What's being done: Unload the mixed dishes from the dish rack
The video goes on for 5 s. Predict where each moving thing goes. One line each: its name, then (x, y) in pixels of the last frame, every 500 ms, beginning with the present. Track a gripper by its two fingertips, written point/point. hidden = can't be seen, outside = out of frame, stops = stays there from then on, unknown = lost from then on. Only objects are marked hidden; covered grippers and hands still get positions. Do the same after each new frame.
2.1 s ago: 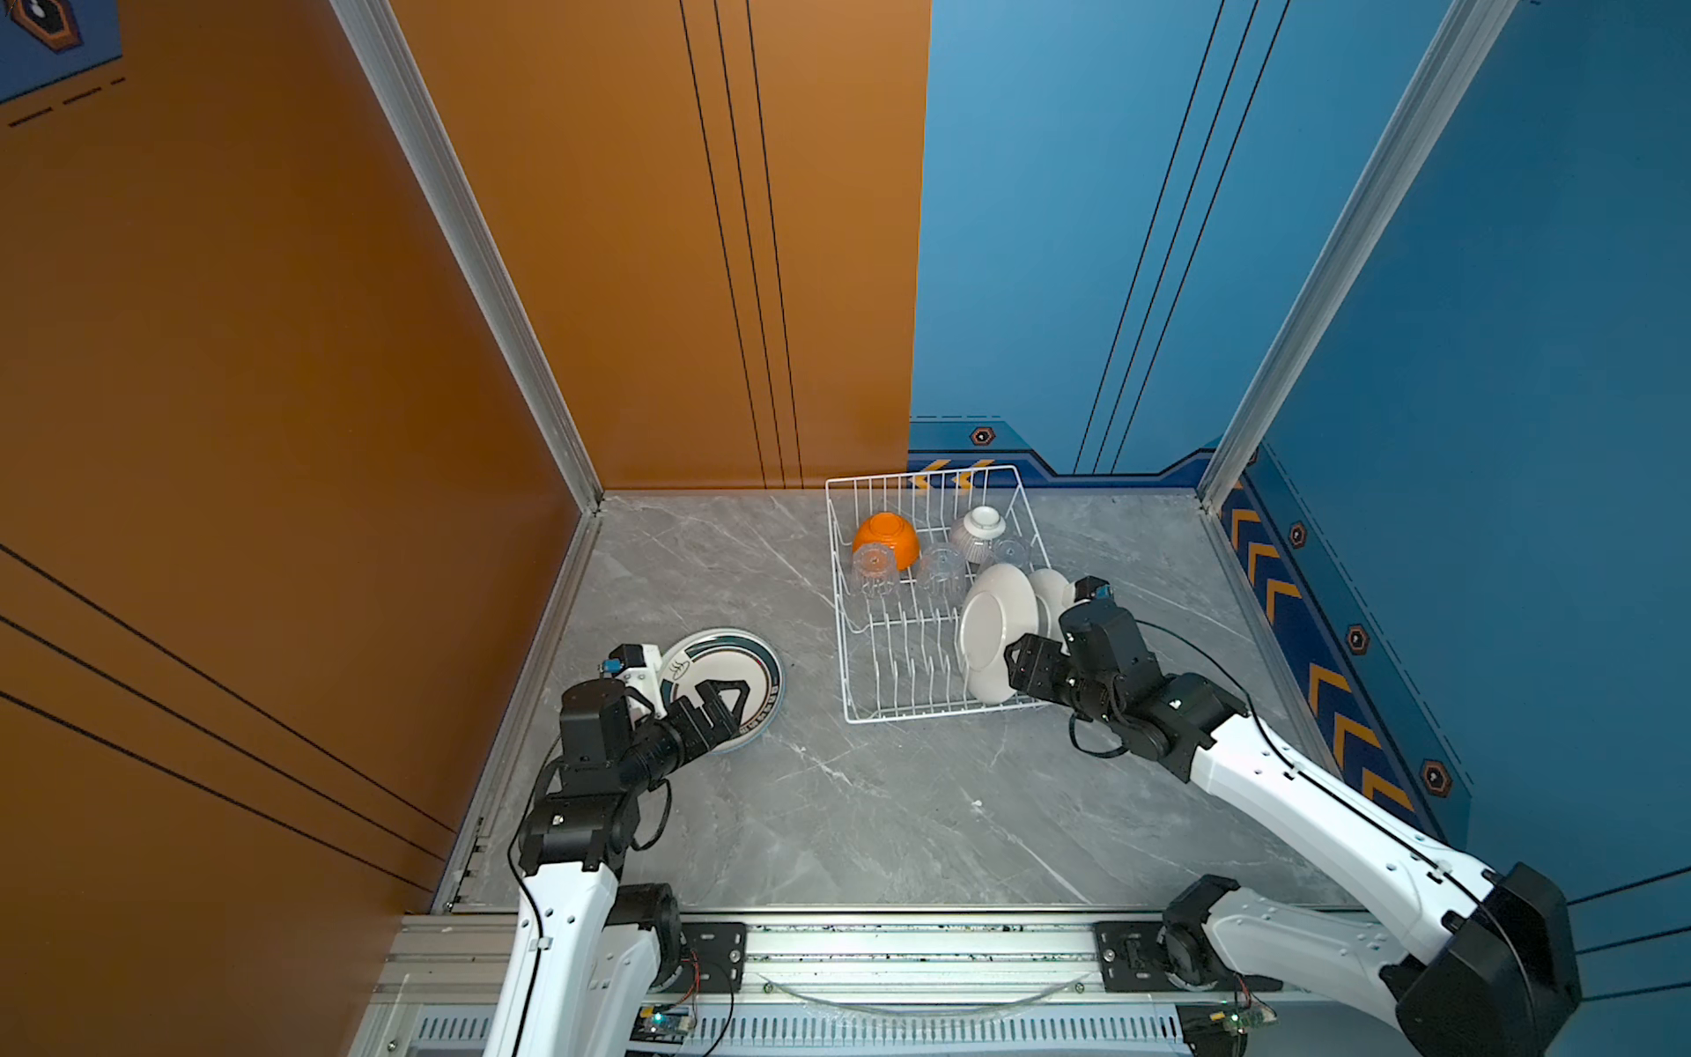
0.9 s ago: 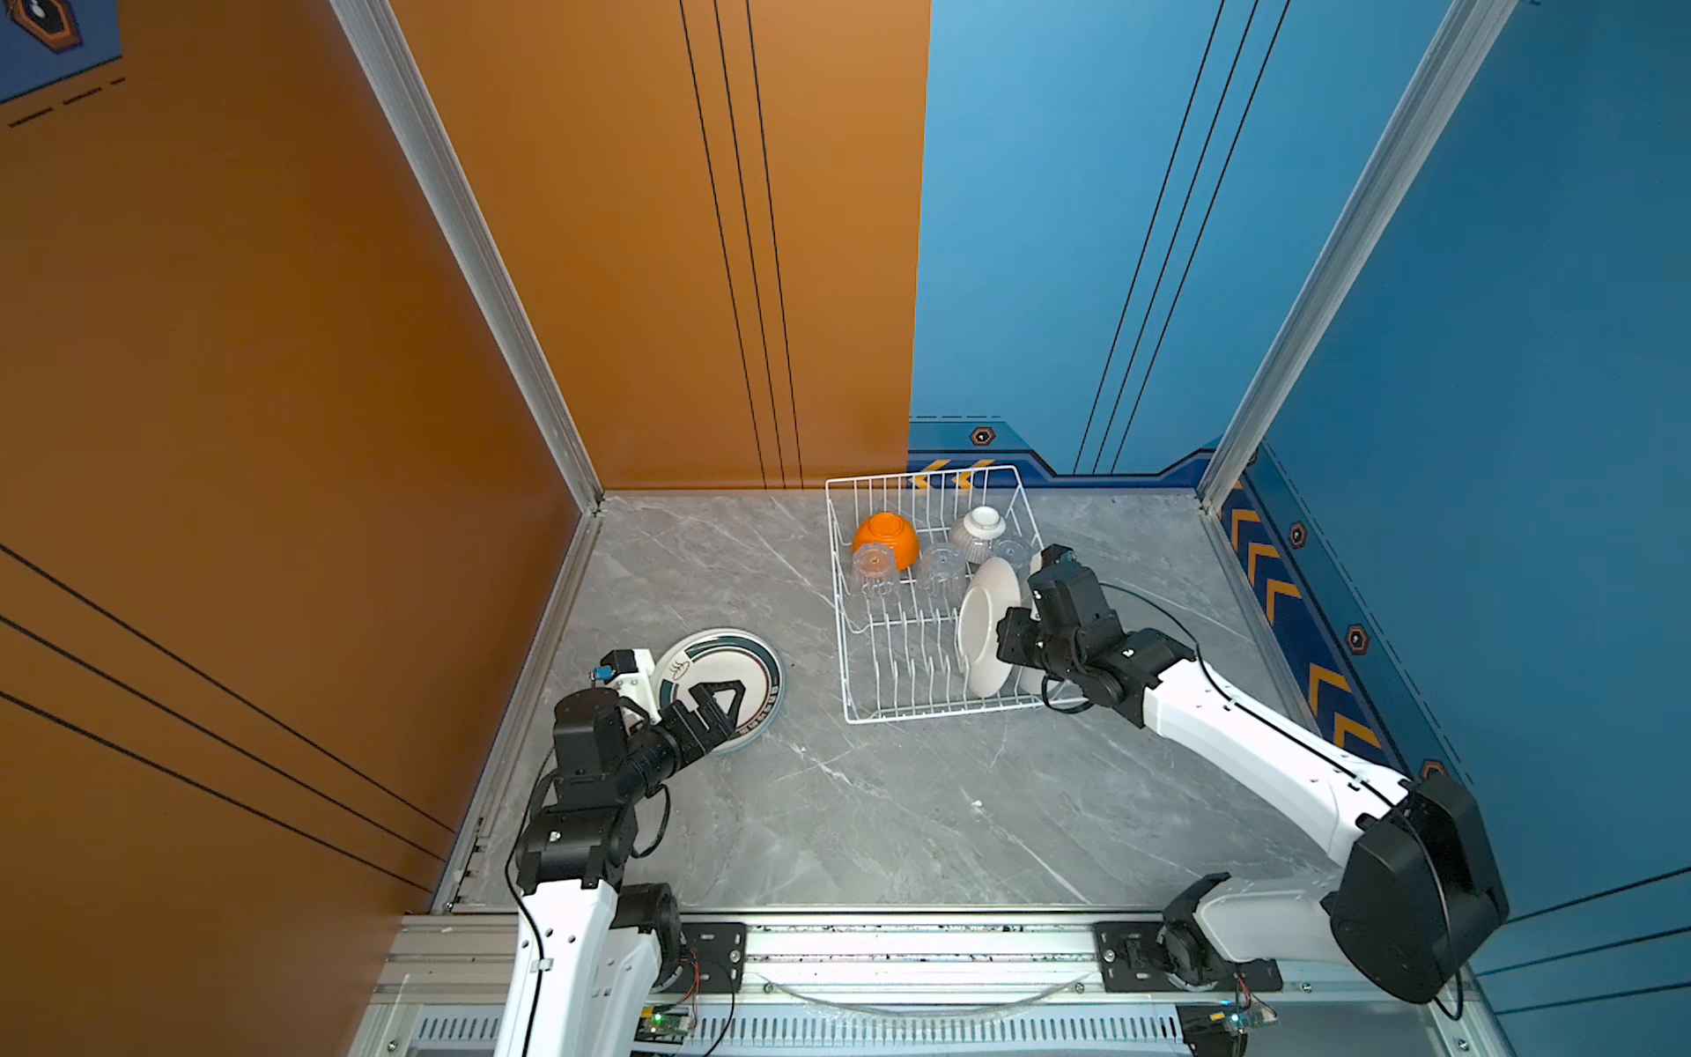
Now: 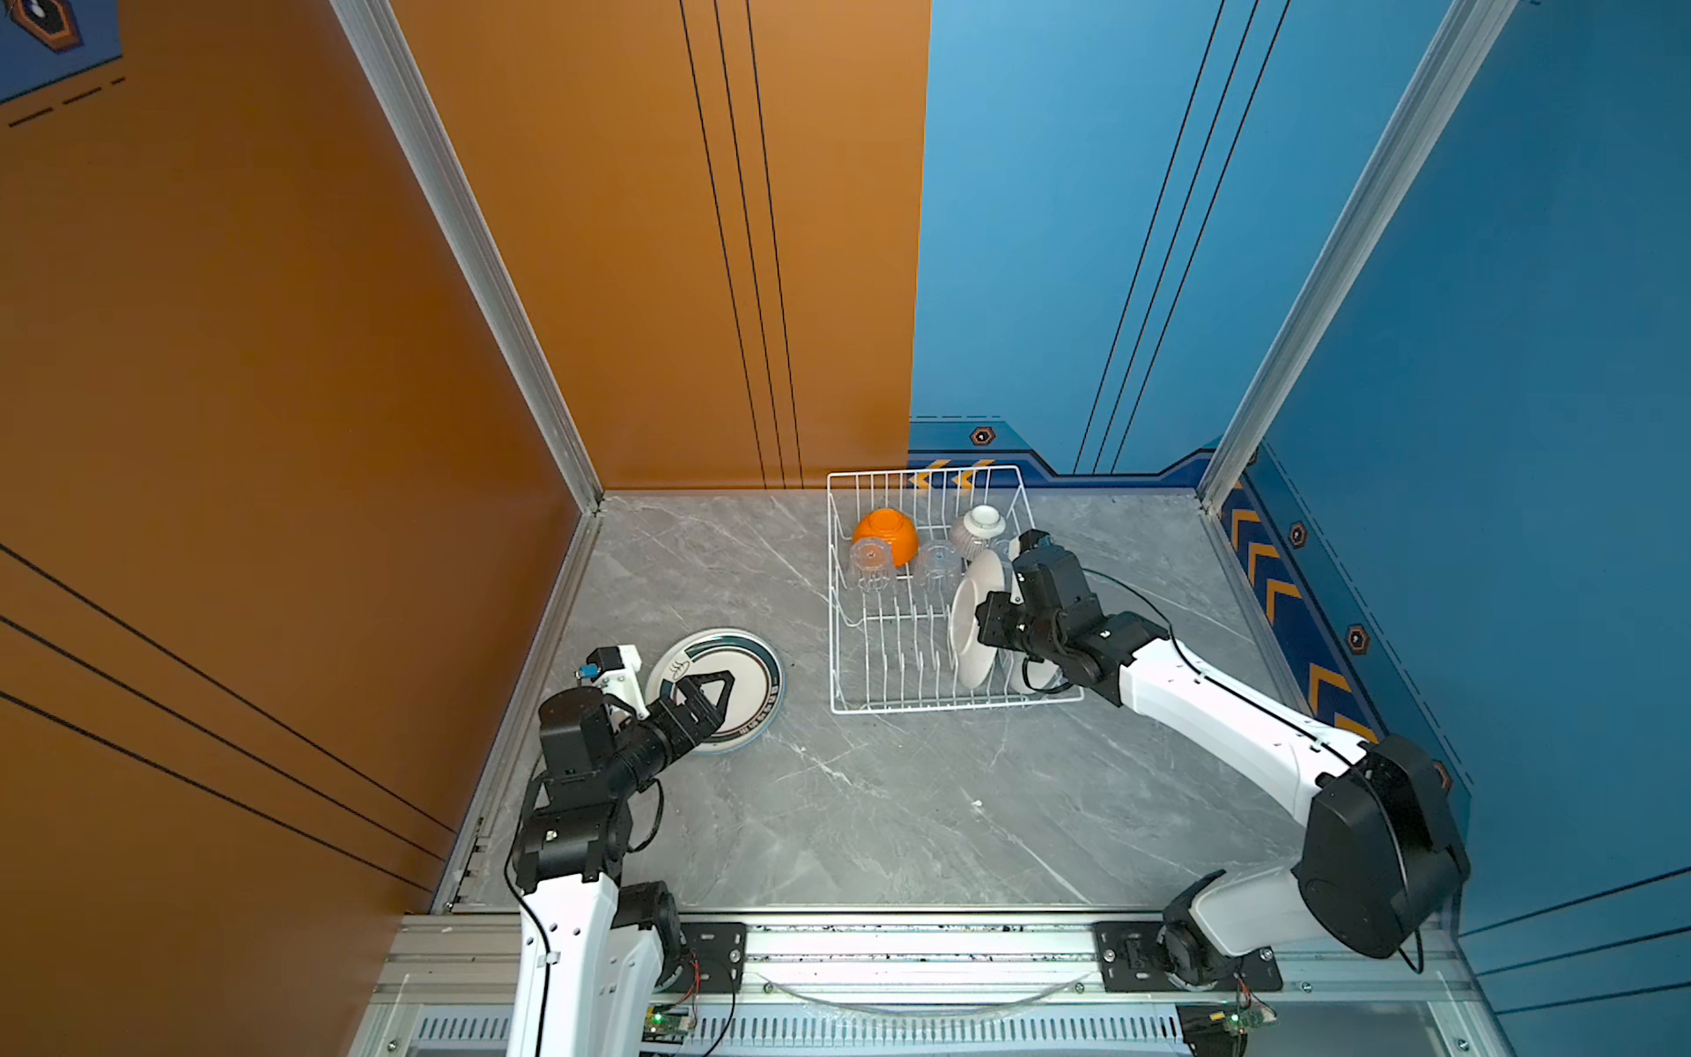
large plate with green and red rim: (978, 618) (975, 613) (980, 605) (978, 603) (965, 600) (956, 599) (949, 598) stops
robot's left gripper: (688, 709)/(730, 677) (697, 708)/(739, 679) (723, 696)/(770, 679) (758, 654)/(813, 657) (811, 633)/(876, 665) (846, 626)/(912, 662) (884, 635)/(947, 677) (888, 620)/(949, 649) (917, 618)/(952, 637) (917, 619)/(933, 628) (907, 622)/(919, 628)
robot's right gripper: (980, 612)/(989, 613) (975, 604)/(982, 605) (982, 593)/(987, 595) (979, 588)/(983, 589) (957, 592)/(961, 593) (944, 582)/(948, 584) (944, 583)/(947, 584) (944, 582)/(948, 584) (955, 579)/(958, 582) (953, 574)/(956, 578) (941, 575)/(944, 579)

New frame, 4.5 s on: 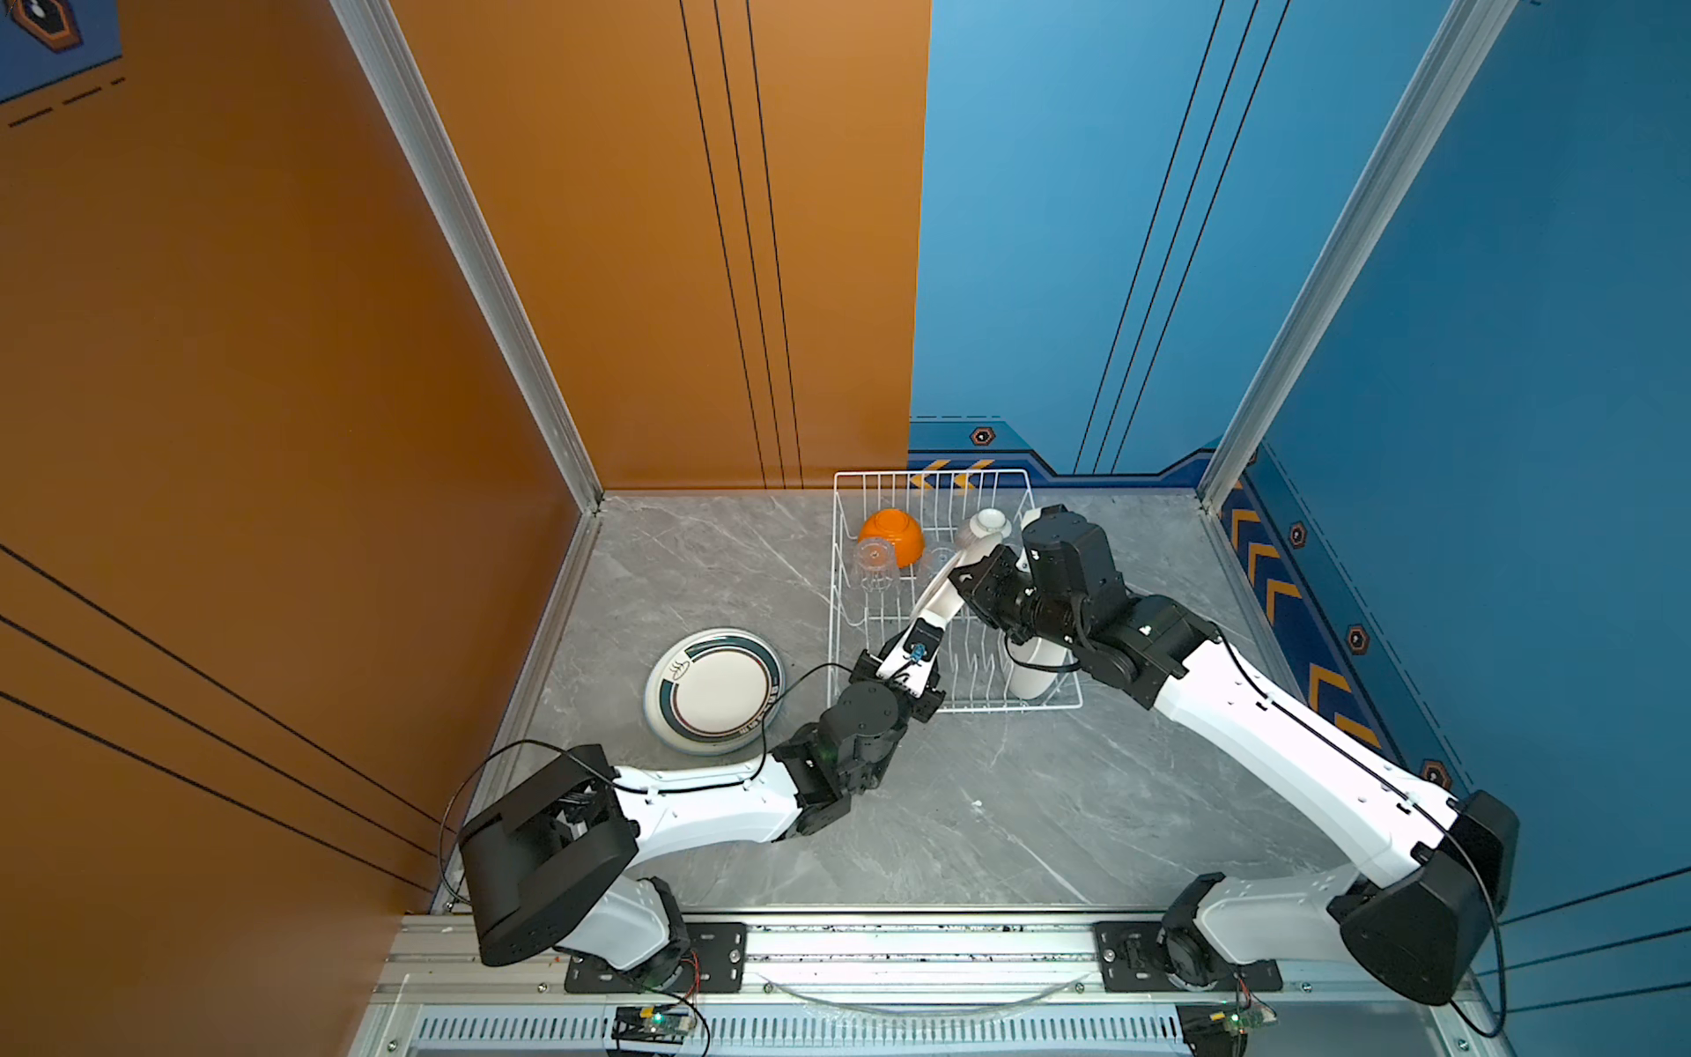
large plate with green and red rim: (943, 597) (938, 595) (946, 589) (946, 587) (922, 573) (824, 579) (747, 632) (716, 661) (713, 671) stops
robot's left gripper: (917, 619)/(933, 628) (907, 622)/(919, 628) (906, 612)/(910, 614) (903, 608)/(908, 610) (873, 576)/(878, 577) (770, 592)/(774, 592) (672, 650)/(677, 648) (666, 680)/(669, 677) (663, 694)/(666, 691) stops
robot's right gripper: (953, 574)/(956, 578) (941, 575)/(944, 579) (943, 534)/(964, 565) (948, 535)/(969, 566) (985, 549)/(1005, 579) (988, 624)/(1014, 646) (946, 684)/(985, 689) (967, 708)/(1025, 705) (977, 713)/(1037, 710) stops

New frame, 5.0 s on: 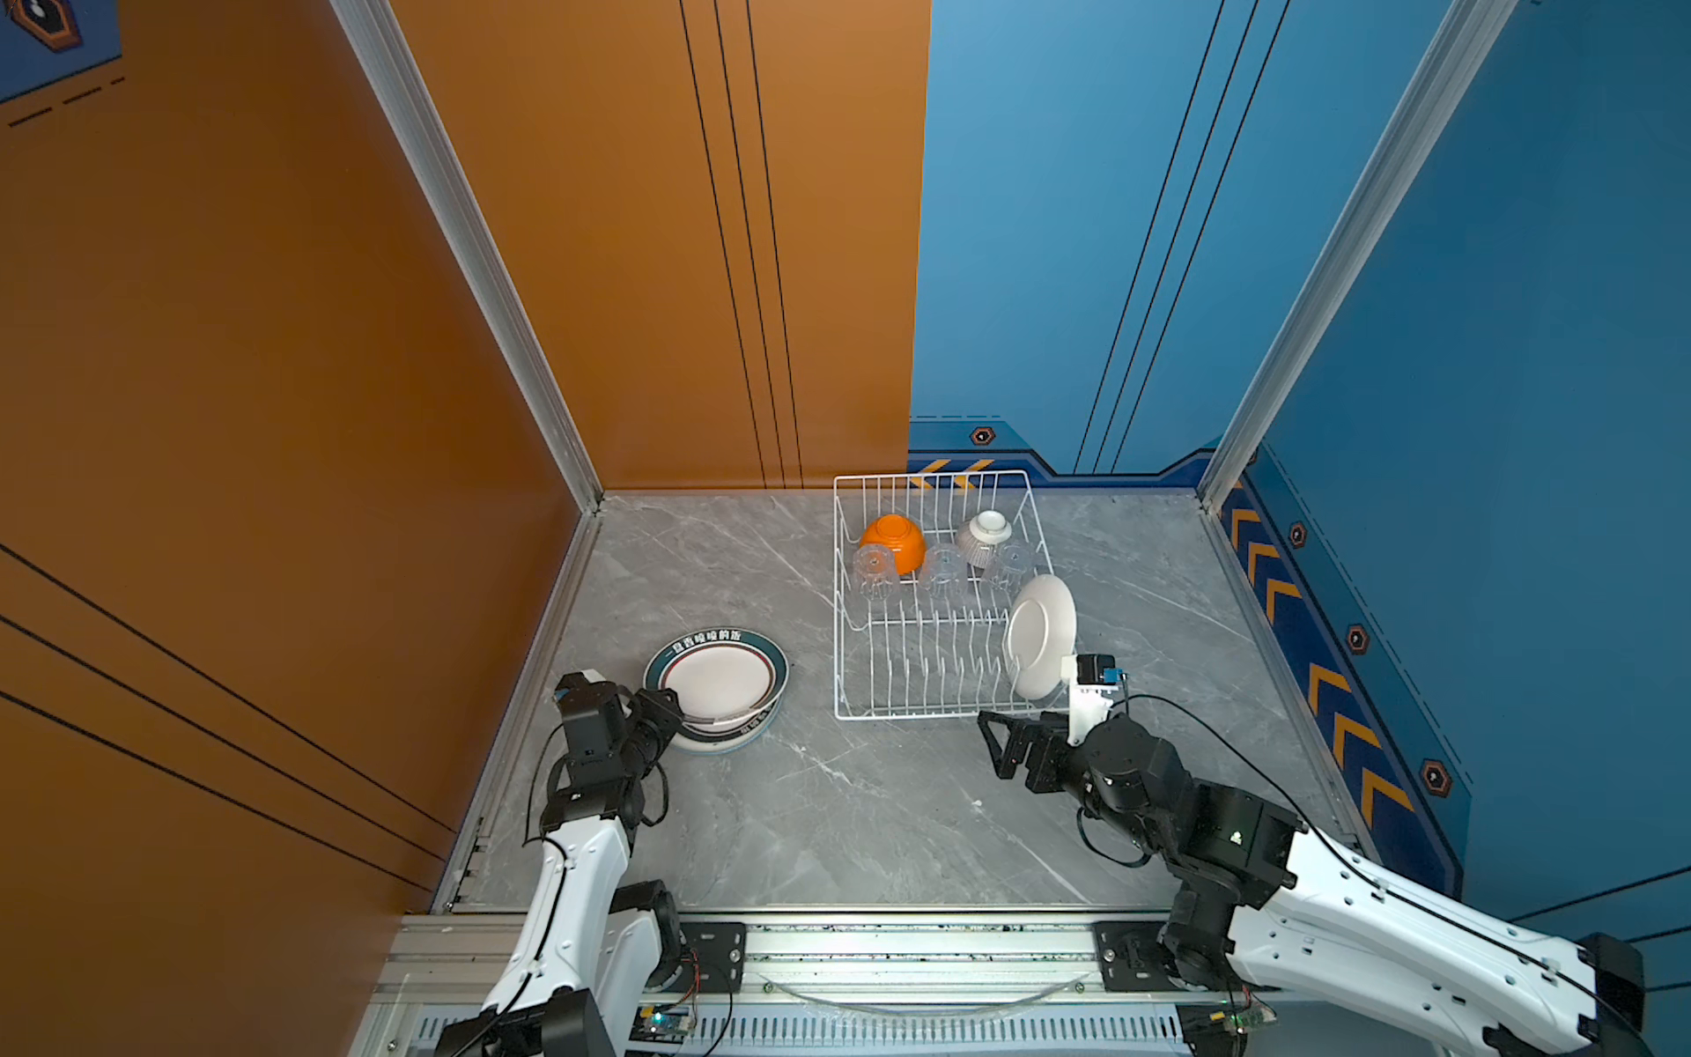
robot's left gripper: (663, 707)/(672, 692) (647, 724)/(680, 674) (651, 716)/(686, 670) (699, 691)/(735, 660) (708, 706)/(746, 680) (722, 710)/(761, 687) (728, 713)/(766, 693) stops
robot's right gripper: (981, 718)/(1040, 719) (980, 717)/(1040, 720) (1019, 696)/(1080, 709) (1046, 673)/(1099, 694) (1042, 654)/(1079, 664) (1046, 654)/(1080, 663) (1041, 654)/(1076, 662) (1035, 646)/(1065, 652) (1036, 644)/(1054, 648) (1031, 636)/(1036, 637) (1018, 613)/(1022, 614)

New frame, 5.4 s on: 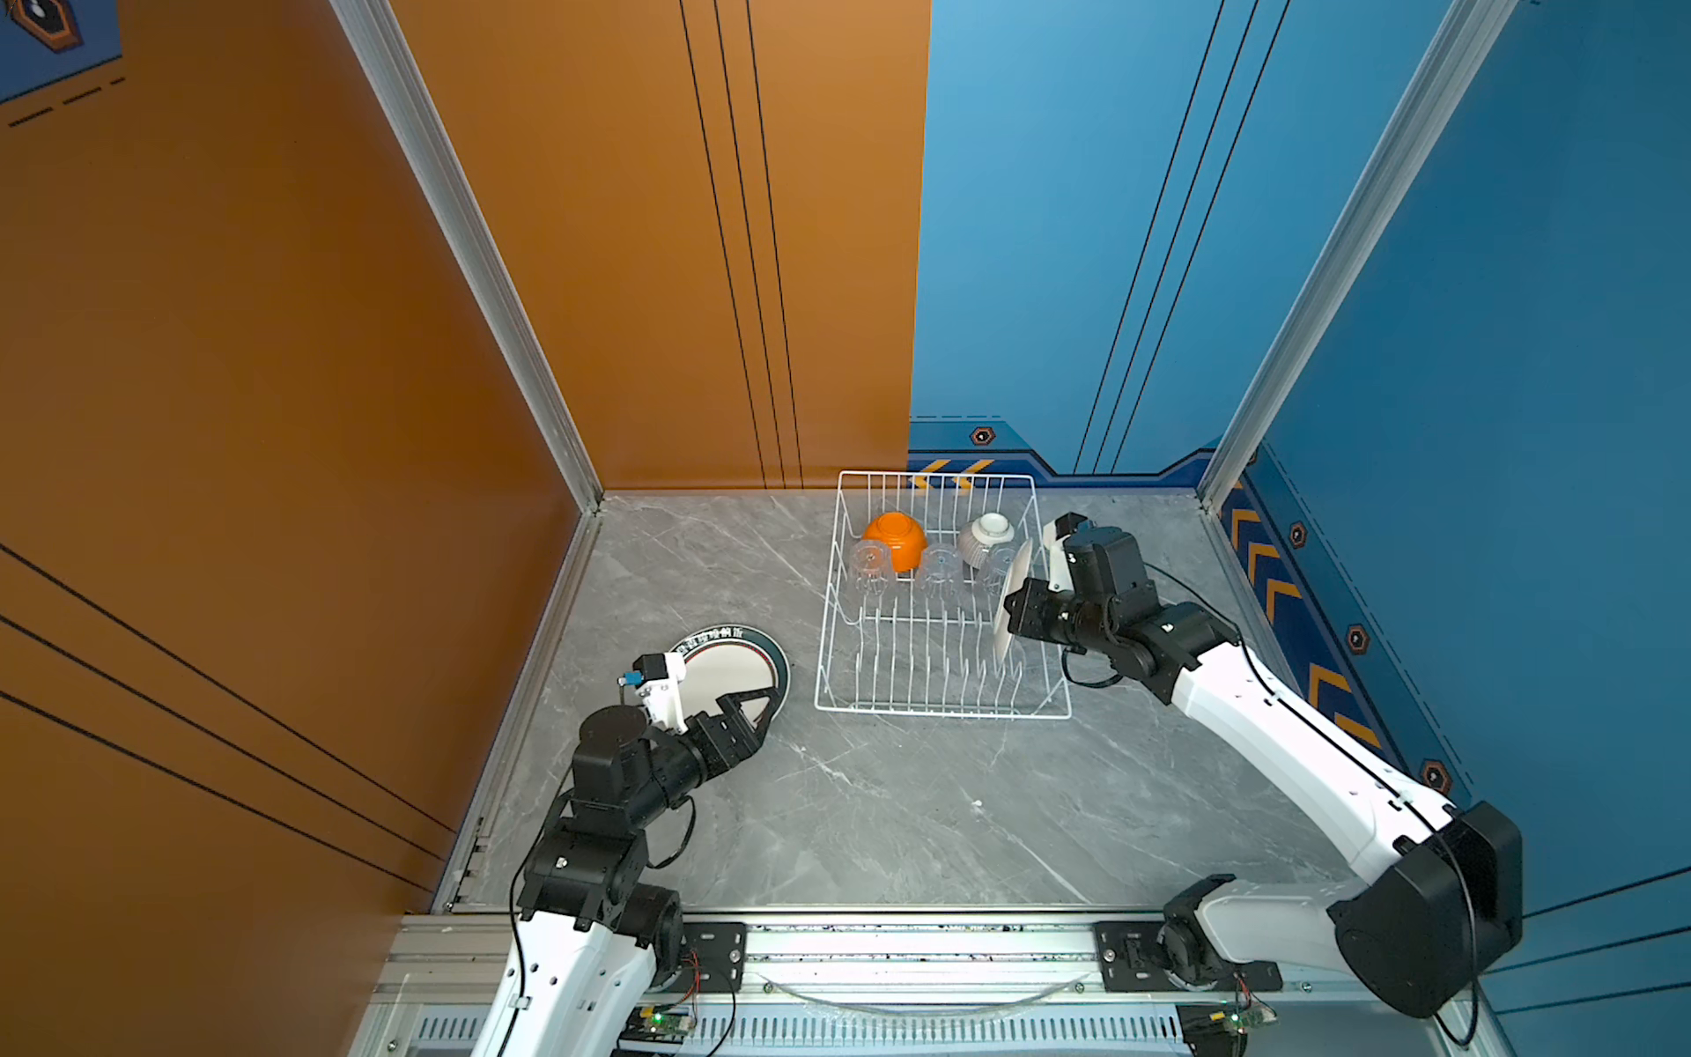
white plate with thin dark rim: (1012, 600) (996, 589) (984, 586) (972, 583) (959, 580) (947, 577) (937, 581) (924, 588) (920, 591) (918, 597) (918, 606)
robot's left gripper: (738, 717)/(778, 694) (744, 718)/(787, 697) (755, 714)/(800, 696) (788, 679)/(839, 684) (858, 647)/(916, 673) (861, 628)/(926, 657) (874, 617)/(931, 645) (883, 617)/(918, 636) (889, 617)/(909, 628) (886, 619)/(896, 624) (884, 620)/(887, 621)
robot's right gripper: (1006, 602)/(1010, 603) (993, 591)/(996, 592) (988, 592)/(991, 593) (971, 584)/(974, 585) (957, 583)/(960, 584) (948, 570)/(950, 572) (935, 577)/(938, 579) (922, 584)/(924, 586) (917, 582)/(919, 585) (914, 583)/(916, 585) (907, 569)/(918, 585)

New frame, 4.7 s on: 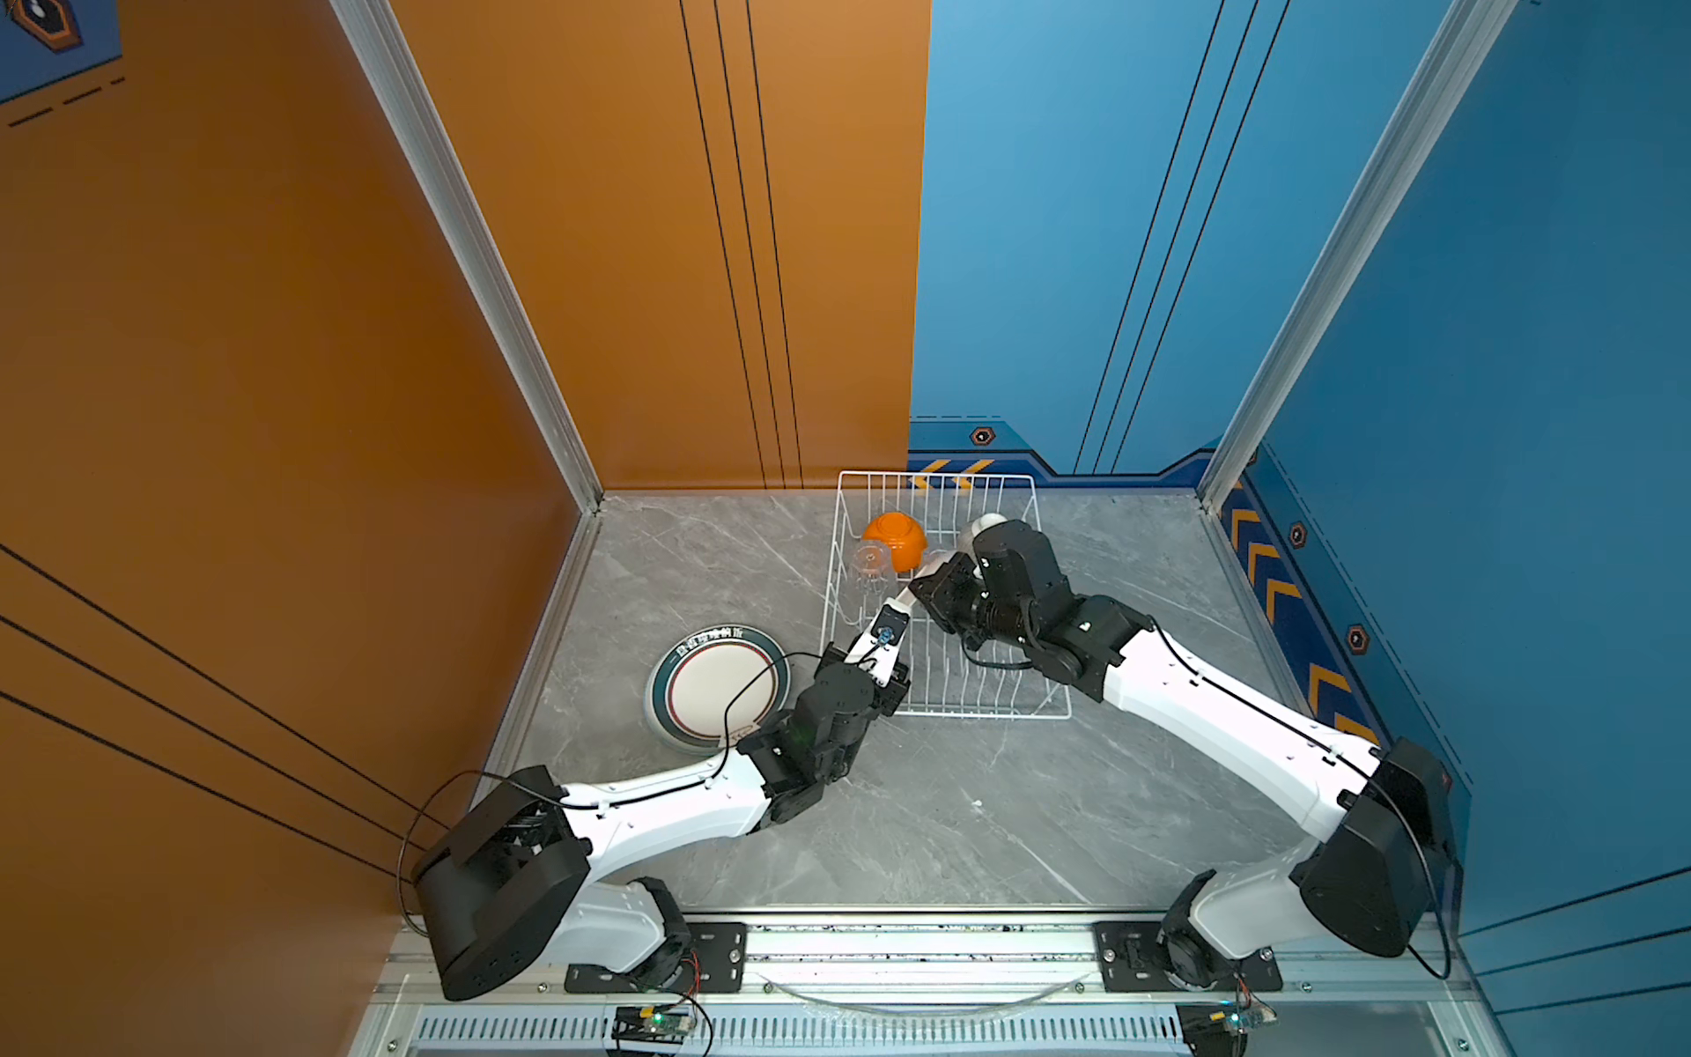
white plate with thin dark rim: (917, 600) (919, 610) (866, 602) (775, 608) (731, 635) (734, 650) (729, 658) (724, 666) (724, 680) stops
robot's left gripper: (884, 622)/(894, 627) (879, 618)/(882, 619) (829, 613)/(833, 614) (722, 624)/(726, 623) (682, 669)/(685, 668) (695, 675)/(698, 674) (671, 682)/(674, 679) (683, 684)/(685, 681) (668, 707)/(707, 665) (662, 706)/(707, 662) (696, 702)/(739, 665)
robot's right gripper: (912, 585)/(914, 587) (922, 544)/(935, 569) (997, 543)/(1012, 576) (1026, 587)/(1076, 615) (1049, 592)/(1116, 612) (1073, 571)/(1148, 591) (1067, 567)/(1141, 587) (1053, 594)/(1125, 609) (1029, 611)/(1100, 624) (997, 616)/(1064, 627) (927, 586)/(992, 587)

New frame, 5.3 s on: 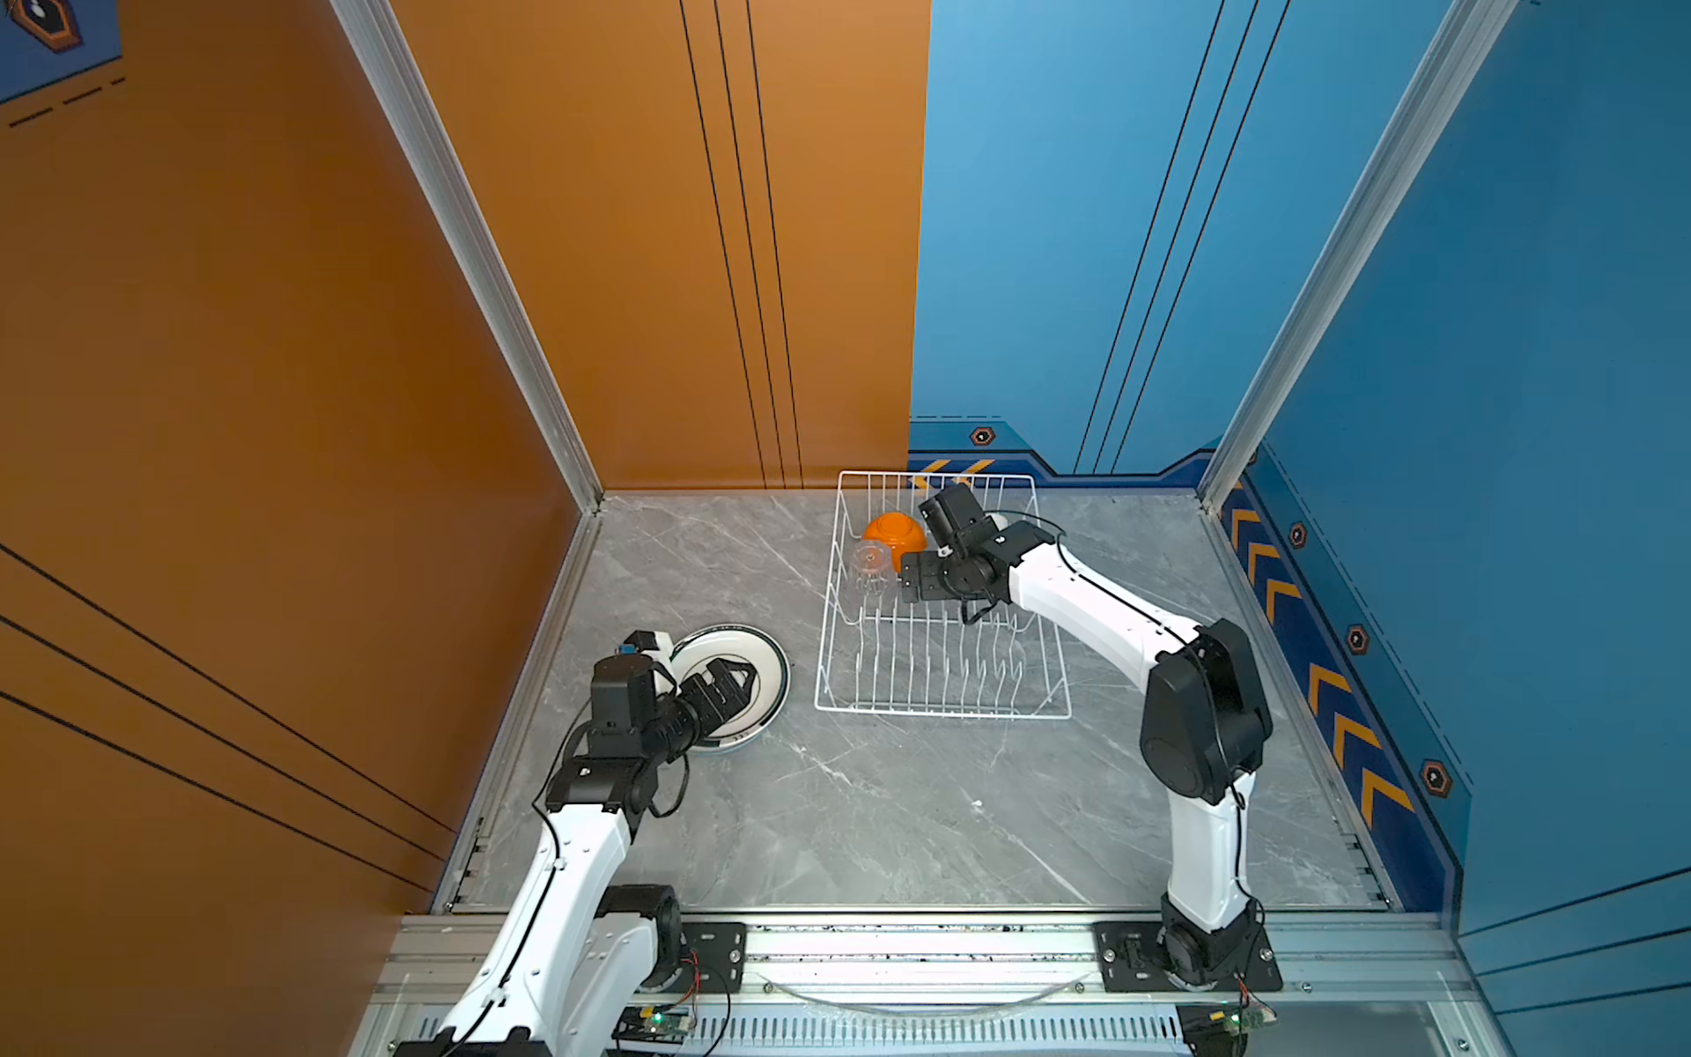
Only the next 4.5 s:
clear drinking glass: hidden hidden hidden hidden (935, 565) (941, 568) (931, 562) (923, 552) (915, 542) (899, 547)
robot's left gripper: (708, 704)/(753, 670) (708, 702)/(757, 671) (703, 705)/(752, 672) (703, 707)/(750, 672) (702, 678)/(745, 644) (726, 667)/(768, 637) (753, 645)/(794, 617) (822, 583)/(859, 566) (870, 562)/(891, 559) (886, 557)/(901, 557)
robot's right gripper: (908, 581)/(971, 579) (912, 566)/(972, 563) (922, 569)/(969, 568) (923, 574)/(964, 572) (932, 571)/(974, 571) (945, 572)/(987, 579) (942, 563)/(978, 579) (941, 541)/(968, 565) (932, 534)/(954, 561) (913, 540)/(933, 567)

